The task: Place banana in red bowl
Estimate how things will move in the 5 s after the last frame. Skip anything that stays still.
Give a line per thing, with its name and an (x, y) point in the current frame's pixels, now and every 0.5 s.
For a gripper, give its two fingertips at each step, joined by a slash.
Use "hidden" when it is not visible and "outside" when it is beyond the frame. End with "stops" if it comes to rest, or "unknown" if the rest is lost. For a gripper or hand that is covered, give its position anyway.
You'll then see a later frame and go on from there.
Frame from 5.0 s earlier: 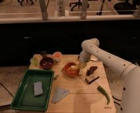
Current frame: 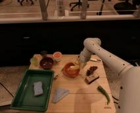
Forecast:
yellow banana: (76, 68) (76, 68) (76, 68) (76, 69) (76, 69) (73, 70) stops
robot's right gripper: (81, 69)/(78, 66) (80, 69)/(78, 65) (80, 70)/(77, 65) (80, 71)/(77, 65) (81, 72)/(76, 64) (83, 73)/(76, 63) (84, 73)/(77, 63) stops

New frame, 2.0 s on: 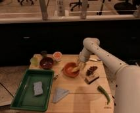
yellow banana: (76, 69) (73, 70) stops
robot's right gripper: (81, 72)/(76, 64) (83, 73)/(76, 63) (84, 73)/(77, 63) stops

